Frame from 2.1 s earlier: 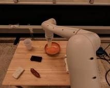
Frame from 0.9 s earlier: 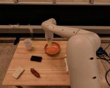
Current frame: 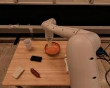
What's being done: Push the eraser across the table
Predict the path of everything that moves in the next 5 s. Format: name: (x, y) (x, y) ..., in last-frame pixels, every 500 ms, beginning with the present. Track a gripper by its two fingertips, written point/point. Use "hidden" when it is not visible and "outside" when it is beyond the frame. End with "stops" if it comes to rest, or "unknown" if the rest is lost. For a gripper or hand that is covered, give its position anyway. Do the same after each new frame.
black eraser: (36, 59) (36, 59) (36, 59) (36, 59) (36, 59) (36, 59) (36, 59) (36, 59) (36, 59) (39, 59) (43, 61)
robot's right gripper: (49, 48)/(48, 41) (47, 49)/(45, 41) (36, 53)/(35, 48) (30, 52)/(30, 52) (27, 53)/(27, 53) (27, 56)/(27, 56) (27, 57)/(27, 57) (28, 58)/(27, 58) (30, 57)/(30, 57) (33, 57)/(33, 57) (38, 58)/(37, 58)

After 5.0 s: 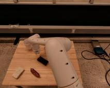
black eraser: (43, 61) (44, 62) (44, 62) (45, 63) (46, 64) (48, 66) (48, 67) stops
robot's right gripper: (38, 58)/(37, 58) (38, 58)/(38, 58) (39, 58)/(39, 58) (40, 58)/(39, 58) (41, 59)/(41, 58) (47, 61)/(47, 61) (48, 62)/(48, 62) (47, 62)/(47, 61) (44, 60)/(44, 60) (44, 60)/(44, 60) (45, 61)/(45, 60)

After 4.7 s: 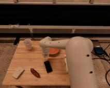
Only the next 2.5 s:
black eraser: (48, 67) (48, 67) (49, 69) (49, 71) (50, 73) (50, 74)
robot's right gripper: (45, 60)/(44, 60) (45, 61)/(45, 61) (46, 63)/(46, 62) (47, 65)/(47, 64) (47, 67)/(47, 66) (48, 68)/(48, 67)

